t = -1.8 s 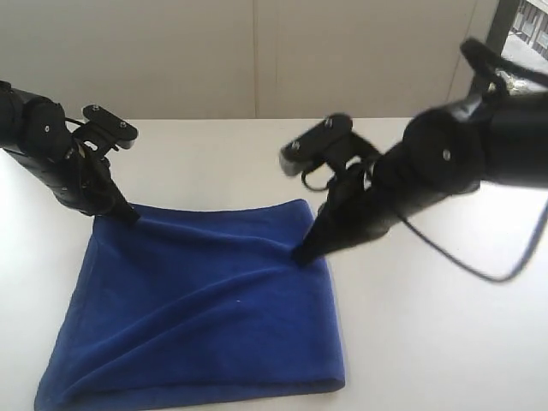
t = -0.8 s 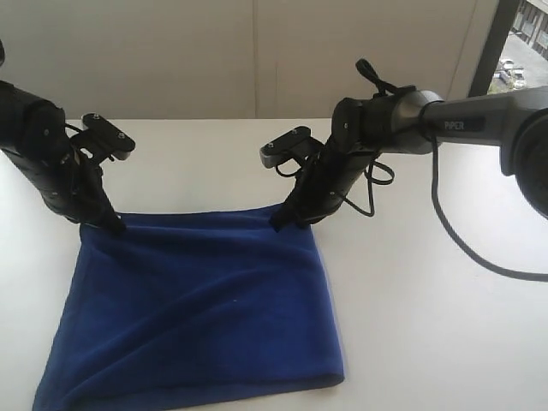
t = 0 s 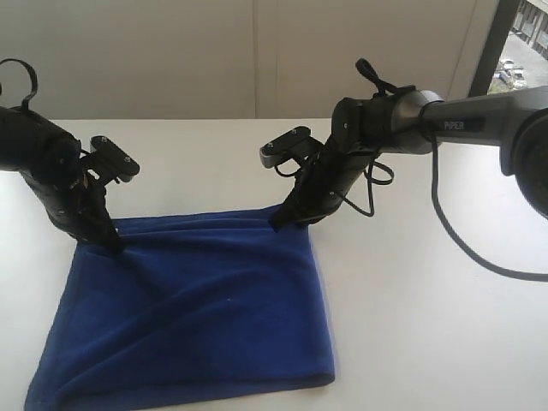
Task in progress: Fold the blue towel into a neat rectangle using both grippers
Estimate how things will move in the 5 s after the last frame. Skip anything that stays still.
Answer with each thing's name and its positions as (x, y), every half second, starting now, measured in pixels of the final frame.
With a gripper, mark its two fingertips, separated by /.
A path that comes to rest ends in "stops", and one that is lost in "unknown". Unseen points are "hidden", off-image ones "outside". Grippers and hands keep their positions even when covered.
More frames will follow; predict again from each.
blue towel: (191, 312) (187, 307) (182, 302) (172, 295) (169, 291) (166, 286) (164, 285) (164, 287) (164, 288) (164, 288) (178, 289)
robot's left gripper: (96, 230)/(99, 232) (96, 216)/(99, 219) (96, 206)/(99, 208) (106, 204)/(109, 206) (105, 203)/(115, 212) (81, 181)/(104, 199) (72, 164)/(97, 183) (71, 188)/(94, 207) (30, 162)/(60, 178) (75, 221)/(79, 223) (59, 244)/(62, 244)
robot's right gripper: (298, 220)/(298, 220) (298, 220)/(298, 220) (298, 221)/(298, 221) (299, 222)/(299, 222) (300, 223)/(300, 223) (300, 225)/(300, 225) (301, 225)/(301, 225) (301, 225)/(301, 225) (304, 182)/(304, 182) (264, 258)/(264, 258) (281, 291)/(281, 291)

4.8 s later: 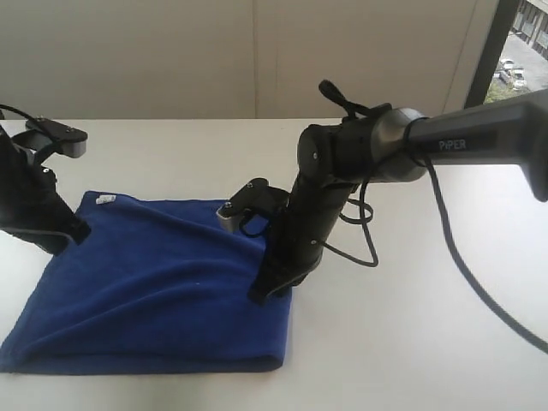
blue towel: (164, 288) (199, 291) (237, 295) (283, 301) (301, 305) (301, 305) (301, 305) (306, 292) (299, 296) (289, 304) (279, 312)
robot's left gripper: (62, 245)/(65, 246) (58, 258)/(61, 259) (81, 277)/(84, 278) (106, 271)/(108, 271) (134, 272)/(136, 272) (198, 295)/(200, 295) (217, 295)/(219, 296) (223, 250)/(225, 251) (238, 161)/(240, 162) (187, 134)/(190, 135) (156, 155)/(159, 156)
robot's right gripper: (274, 287)/(274, 287) (305, 293)/(305, 293) (362, 296)/(362, 296) (416, 315)/(416, 315) (435, 289)/(435, 289) (401, 228)/(401, 228) (409, 249)/(409, 249) (408, 252)/(408, 252) (401, 293)/(401, 293) (404, 369)/(404, 369) outside

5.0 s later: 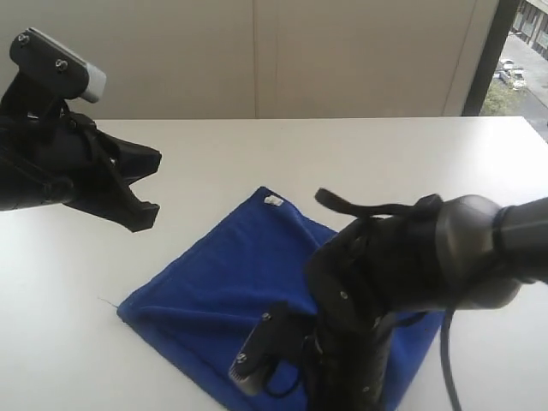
blue towel: (279, 312) (280, 313) (280, 314) (281, 315) (281, 315) (280, 315) (277, 314) (255, 309) (228, 301) (228, 301) (236, 297)
robot's left gripper: (156, 155)/(159, 156) (154, 200)/(157, 201) (157, 297)/(159, 298) (179, 280)/(181, 281) (93, 156)/(97, 158) (208, 199)/(210, 198) (134, 288)/(137, 289) (110, 257)/(112, 259) (137, 217)/(139, 218) (139, 166)/(141, 168) (174, 297)/(177, 298)
robot's right gripper: outside (243, 394)/(244, 394) (336, 278)/(336, 278) (338, 281)/(338, 281) (334, 278)/(334, 278) (343, 283)/(343, 283) (345, 285)/(345, 285) (350, 289)/(351, 289) (345, 285)/(345, 285) (306, 192)/(306, 192) (268, 192)/(268, 192)

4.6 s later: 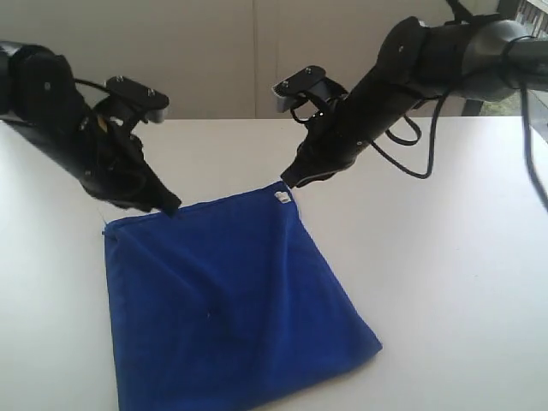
blue towel: (228, 301) (238, 296) (249, 291) (261, 282) (273, 273) (277, 269) (276, 270) (273, 272) (269, 279) (262, 303) (260, 305)
robot's left gripper: (150, 196)/(153, 197) (172, 299)/(175, 300) (173, 295)/(176, 297) (173, 295)/(176, 296) (176, 287)/(179, 288) (175, 305)/(178, 307) (173, 302)/(175, 303) (192, 322)/(195, 323) (176, 342)/(179, 344) (149, 355)/(152, 358) (195, 260)/(198, 262)
robot's right gripper: (295, 180)/(295, 180) (266, 196)/(266, 196) (284, 211)/(284, 211) (332, 202)/(332, 202) (337, 168)/(337, 168) (351, 288)/(351, 288) (348, 311)/(348, 311) (356, 325)/(356, 325) (366, 350)/(366, 350) (388, 381)/(388, 381) (328, 251)/(328, 251)

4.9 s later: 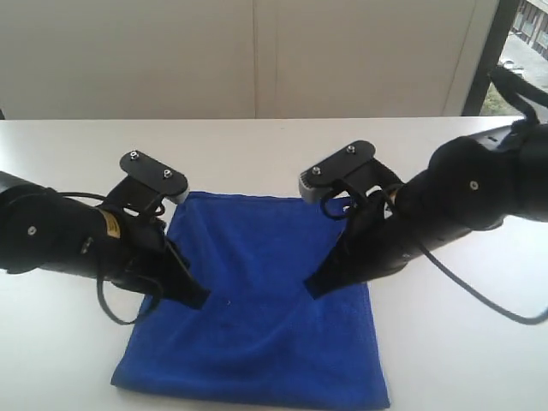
blue towel: (260, 305) (260, 305) (260, 305) (260, 305) (260, 305) (260, 305) (260, 305) (260, 305) (257, 302) (253, 299) (251, 297)
robot's left gripper: (181, 275)/(184, 276) (168, 198)/(171, 198) (187, 186)/(205, 182) (196, 189)/(213, 186) (191, 189)/(204, 187) (189, 189)/(202, 189) (192, 193)/(205, 193) (193, 193)/(205, 195) (197, 192)/(199, 193) (193, 176)/(195, 176) (172, 184)/(202, 193)
robot's right gripper: (343, 272)/(343, 272) (301, 239)/(302, 239) (299, 260)/(299, 260) (299, 266)/(299, 266) (299, 266)/(299, 266) (312, 238)/(312, 238) (336, 192)/(336, 191) (335, 211)/(335, 211) stops

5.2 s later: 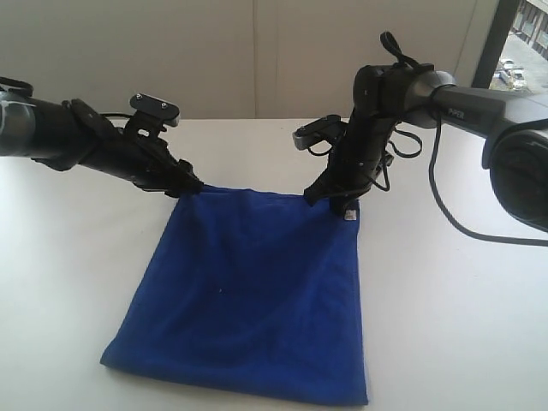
robot's left gripper: (176, 176)/(207, 184) (171, 175)/(201, 183) (199, 169)/(226, 174) (197, 179)/(223, 184) (197, 179)/(220, 185) (199, 187)/(219, 192) (200, 186)/(220, 190) (211, 187)/(214, 187) (202, 178)/(205, 179) (191, 173)/(208, 180) (186, 176)/(197, 181)

